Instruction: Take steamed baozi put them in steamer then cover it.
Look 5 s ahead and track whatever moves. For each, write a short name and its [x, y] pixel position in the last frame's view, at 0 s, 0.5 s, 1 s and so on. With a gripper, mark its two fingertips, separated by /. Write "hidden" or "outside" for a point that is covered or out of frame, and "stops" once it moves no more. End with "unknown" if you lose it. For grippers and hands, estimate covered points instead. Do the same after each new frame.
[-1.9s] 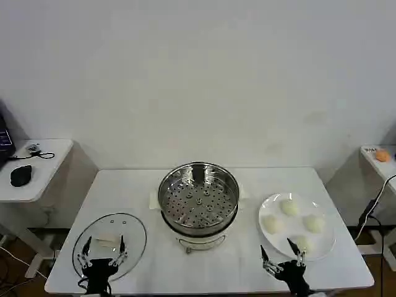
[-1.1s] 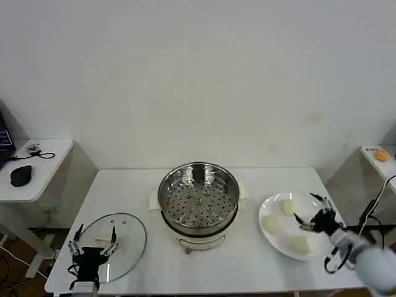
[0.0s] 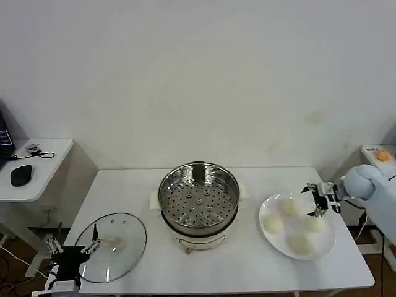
white steamed baozi: [289, 207] [289, 207] [288, 206] [290, 198] [273, 162] [232, 160] [204, 163] [197, 173] [193, 178] stops
robot's left gripper: [65, 220]/[95, 221] [58, 221]/[89, 222] [58, 220]/[88, 221] [58, 220]/[88, 221] [55, 219]/[86, 220] [58, 226]/[87, 226] [52, 230]/[82, 229] [51, 230]/[81, 228] [50, 230]/[80, 229] [53, 229]/[82, 228] [62, 219]/[91, 220]
robot's right gripper: [299, 215]/[295, 197] [291, 218]/[286, 201] [289, 214]/[285, 201] [289, 197]/[284, 184] [257, 161]/[252, 147] [216, 164]/[207, 151] [204, 180]/[191, 171] [201, 184]/[187, 177] [201, 186]/[183, 180] [199, 176]/[181, 167] [243, 171]/[229, 154]

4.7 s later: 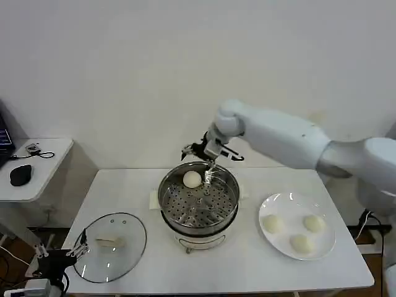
white steamed baozi: [272, 224] [272, 224] [272, 224] [272, 224] [272, 224] [272, 223] [275, 218] [267, 198] [239, 170] [198, 178] [179, 191]
robot's left gripper: [55, 225]/[85, 225] [68, 216]/[96, 218] [67, 214]/[95, 216] [63, 215]/[91, 217] [62, 216]/[90, 217] [62, 216]/[90, 218] [62, 215]/[90, 217] [66, 212]/[94, 214] [64, 214]/[92, 215] [59, 214]/[87, 214] [56, 213]/[85, 213]
robot's right gripper: [210, 169]/[193, 157] [264, 182]/[252, 164] [285, 216]/[275, 197] [285, 232]/[277, 212] [277, 235]/[270, 216] [274, 234]/[268, 218] [276, 226]/[271, 212] [273, 196]/[269, 181] [228, 175]/[223, 159] [187, 194]/[184, 178] [177, 204]/[175, 189]

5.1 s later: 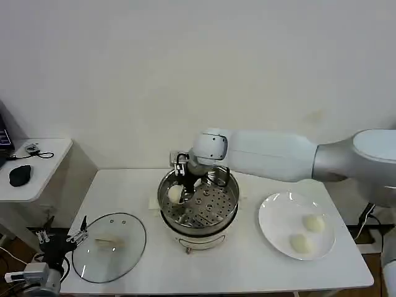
white steamed baozi: [301, 244] [301, 244] [301, 244] [301, 244] [301, 244] [301, 244] [301, 244] [302, 243] [302, 232] [287, 193] [251, 177]
robot's left gripper: [56, 213]/[85, 213] [57, 213]/[85, 213] [60, 211]/[88, 211] [68, 211]/[95, 212] [75, 216]/[101, 217] [75, 218]/[101, 220] [71, 218]/[98, 219] [69, 218]/[96, 219] [70, 217]/[97, 218] [70, 215]/[97, 217] [62, 218]/[90, 219]
robot's right gripper: [176, 205]/[175, 190] [176, 208]/[175, 189] [196, 191]/[192, 170] [260, 195]/[252, 173] [301, 227]/[292, 205] [312, 252]/[303, 230] [308, 256]/[299, 235] [303, 253]/[298, 238] [303, 245]/[298, 231] [288, 195]/[283, 182] [236, 171]/[229, 158]

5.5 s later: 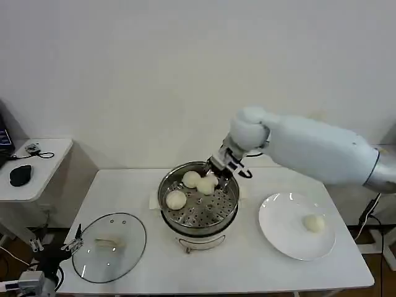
white steamed baozi: [207, 184] [202, 208] [200, 216] stops
white steamed baozi: [314, 223] [314, 223] [314, 223] [314, 223] [314, 223] [314, 223] [314, 223] [314, 223] [313, 222] [313, 216] [298, 191]
robot's left gripper: [51, 221]/[80, 221] [48, 222]/[77, 221] [47, 222]/[76, 221] [48, 219]/[77, 219] [57, 213]/[85, 214] [66, 212]/[93, 213] [66, 216]/[93, 217] [66, 217]/[93, 218] [66, 217]/[93, 218] [66, 216]/[93, 217] [67, 212]/[94, 213]
robot's right gripper: [212, 198]/[200, 187] [209, 219]/[195, 211] [211, 224]/[190, 216] [214, 206]/[194, 195] [257, 185]/[244, 167] [305, 207]/[296, 187] [319, 226]/[312, 207] [319, 232]/[313, 213] [314, 231]/[309, 216] [315, 229]/[310, 215] [300, 198]/[297, 184]

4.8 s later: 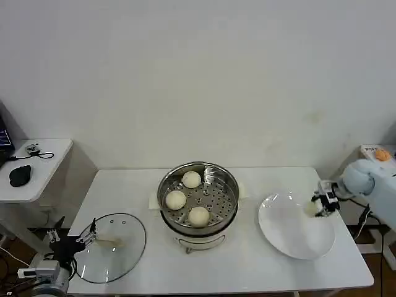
white steamed baozi: [312, 209] [277, 165] [233, 168] [216, 183] [215, 194] stops
robot's left gripper: [67, 214]/[94, 215] [66, 210]/[94, 212] [64, 211]/[92, 211] [64, 211]/[92, 212] [64, 211]/[91, 212] [64, 212]/[91, 212] [66, 212]/[93, 212] [67, 212]/[94, 216] [78, 228]/[95, 240] [103, 232]/[107, 246] [108, 228]/[109, 242]
robot's right gripper: [312, 215]/[308, 201] [271, 172]/[268, 157] [224, 180]/[222, 165] [215, 196]/[214, 182] [212, 205]/[213, 186] [212, 196]/[214, 176] [203, 161]/[213, 141] [243, 145]/[265, 135] [304, 180]/[330, 177] [319, 198]/[346, 196] [321, 207]/[349, 206]

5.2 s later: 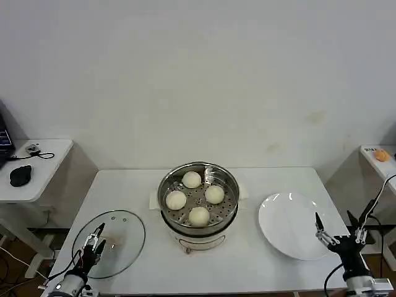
round glass lid: [108, 244] [108, 244] [108, 244] [108, 243] [105, 239] [101, 220] [108, 197] [137, 186] [169, 184] [185, 185] [192, 186]
robot's left gripper: [108, 227]/[109, 241] [107, 226]/[108, 240] [109, 223]/[109, 237] [112, 224]/[112, 224] [113, 223]/[113, 223] [106, 205]/[106, 205] [99, 176]/[99, 176] [134, 165]/[134, 165] [170, 162]/[170, 162] [190, 162]/[190, 162] [198, 168]/[198, 168]
robot's right gripper: [320, 210]/[347, 209] [316, 213]/[343, 212] [315, 215]/[342, 214] [315, 216]/[342, 215] [311, 215]/[338, 213] [303, 214]/[329, 211] [293, 213]/[318, 209] [282, 217]/[306, 213] [273, 222]/[296, 217] [270, 224]/[293, 219] [266, 226]/[288, 220]

